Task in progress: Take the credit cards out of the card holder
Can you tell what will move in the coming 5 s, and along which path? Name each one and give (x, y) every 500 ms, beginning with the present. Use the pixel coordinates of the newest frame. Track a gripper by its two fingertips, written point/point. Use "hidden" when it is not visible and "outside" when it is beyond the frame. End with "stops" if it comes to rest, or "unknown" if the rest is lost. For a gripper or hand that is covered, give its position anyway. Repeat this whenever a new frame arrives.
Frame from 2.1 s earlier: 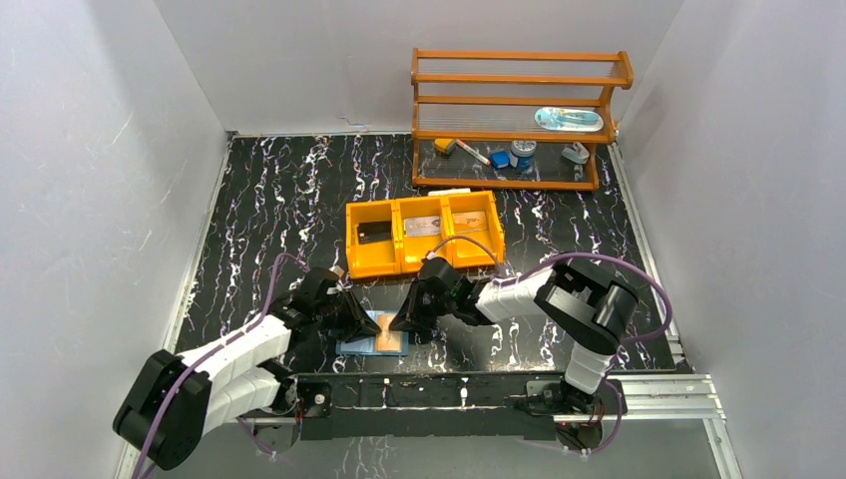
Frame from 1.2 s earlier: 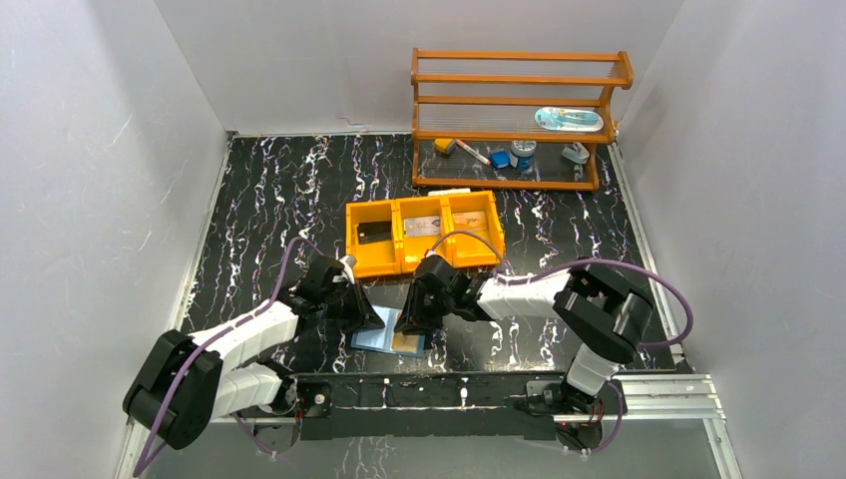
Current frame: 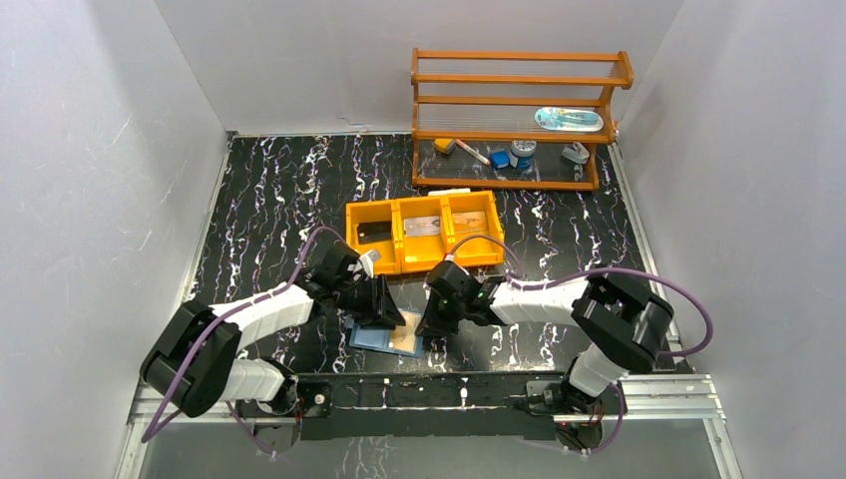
orange credit card: (404, 332) (395, 332) (393, 332) (393, 332) (394, 332) (394, 332) (393, 330) stops
robot's left gripper: (397, 326)/(404, 323) (382, 328)/(395, 324) (383, 332)/(394, 329) (385, 332)/(387, 332) (387, 332)/(387, 332) (385, 331)/(385, 331) (385, 326)/(385, 326) (379, 324)/(379, 324) (373, 323)/(373, 323) stops
robot's right gripper: (419, 333)/(419, 333) (411, 334)/(412, 334) (408, 335)/(409, 335) (408, 336)/(408, 336) (408, 336)/(408, 336) (408, 335)/(409, 336) (407, 333)/(408, 334) (406, 334)/(407, 334) (406, 333)/(407, 333) (408, 328)/(410, 329) (392, 313)/(397, 314)

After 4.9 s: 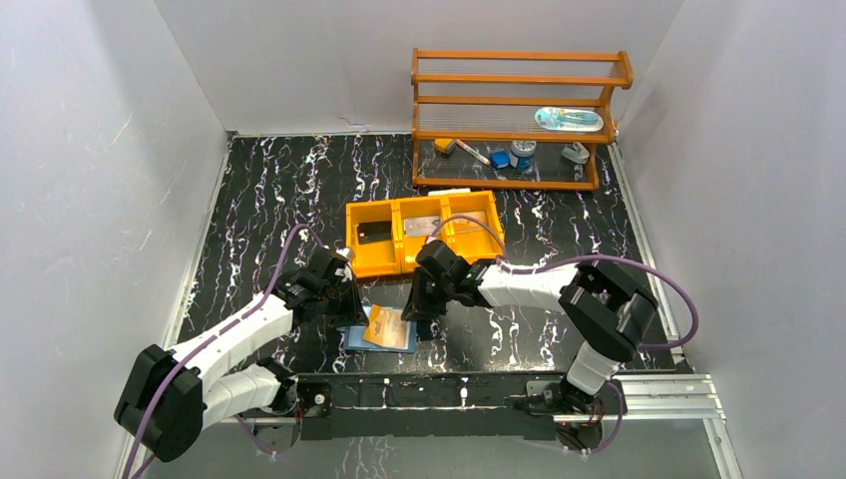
orange credit card: (387, 327) (390, 327) (373, 311) (375, 295) (391, 284) (401, 281) (411, 270) (456, 228) hidden hidden hidden
robot's left gripper: (369, 322)/(369, 322) (375, 323)/(376, 323) (376, 325)/(376, 325) (376, 295)/(376, 295) (397, 280)/(397, 280) (404, 281)/(404, 281) (377, 285)/(398, 279) (350, 291)/(381, 284) (344, 293)/(376, 286) stops
robot's right gripper: (402, 317)/(406, 318) (390, 321)/(394, 322) (387, 323)/(391, 325) (395, 286)/(416, 293) (397, 282)/(410, 287) (405, 272)/(407, 273) (419, 259)/(419, 259) (467, 206)/(467, 206) (471, 218)/(471, 218) (469, 213)/(469, 213) (466, 216)/(466, 210)

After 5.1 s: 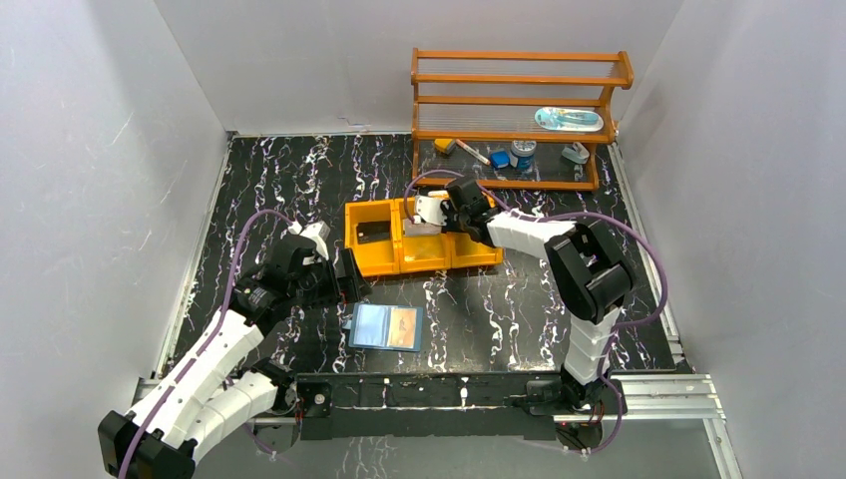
orange credit card with black stripe: (402, 328) (402, 328) (402, 328) (402, 328) (402, 328) hidden hidden hidden (374, 326) stops
robot's left gripper: (339, 296)/(371, 290) (339, 296)/(371, 291) (341, 309)/(374, 301) (349, 319)/(376, 311) (349, 326)/(376, 317) (353, 328)/(377, 320) (357, 328)/(379, 320) (336, 316)/(363, 302) (357, 309)/(375, 303) (370, 323)/(377, 320) (370, 330)/(372, 329)
robot's right gripper: (466, 215)/(466, 212) (462, 216)/(467, 199) (438, 214)/(455, 205) (401, 313)/(415, 316) (406, 322)/(419, 326) (409, 325)/(412, 326) (385, 313)/(395, 315) (369, 324)/(382, 326) (384, 315)/(395, 318) (386, 324)/(392, 326) (389, 326)/(390, 327)

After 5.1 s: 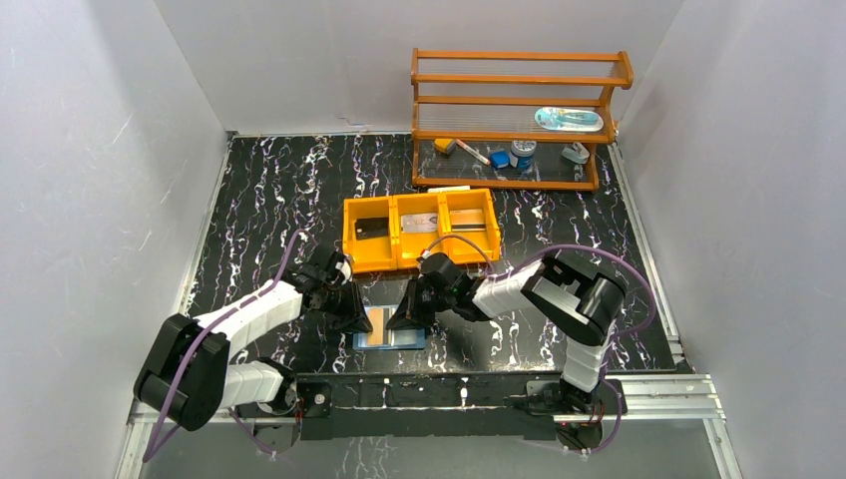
orange credit card with black stripe: (377, 326) (383, 328) (383, 327) (385, 327) (395, 326) (400, 326) (399, 326) (401, 322) (427, 283) (475, 216) hidden
robot's left gripper: (370, 330)/(372, 329) (370, 329)/(371, 329) (370, 329)/(371, 329) (371, 329)/(371, 329) (369, 329)/(372, 328) (384, 308)/(392, 305) (389, 336)/(391, 335) (387, 334)/(389, 334) (356, 301)/(382, 294) (340, 301)/(374, 294) (331, 297)/(367, 290)
robot's right gripper: (388, 326)/(389, 327) (394, 327)/(394, 327) (394, 325)/(397, 326) (396, 329)/(396, 329) (410, 326)/(410, 326) (412, 325)/(412, 325) (409, 326)/(411, 327) (407, 322)/(407, 322) (441, 267)/(441, 267) (483, 213)/(483, 213) (472, 206)/(472, 206)

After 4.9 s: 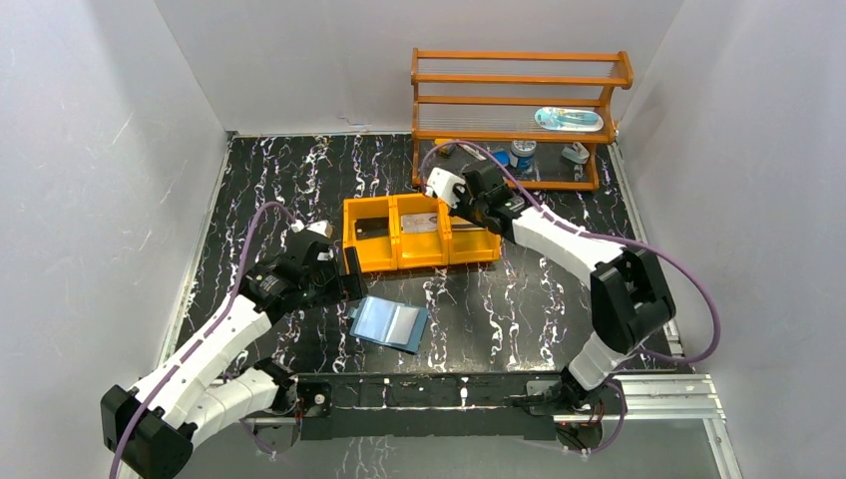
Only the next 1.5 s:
robot's left gripper: (332, 297)/(368, 290) (325, 295)/(362, 289) (323, 296)/(361, 290) (316, 276)/(355, 269)
robot's right gripper: (473, 207)/(473, 207) (469, 211)/(469, 209) (469, 221)/(471, 209) (464, 187)/(488, 159)

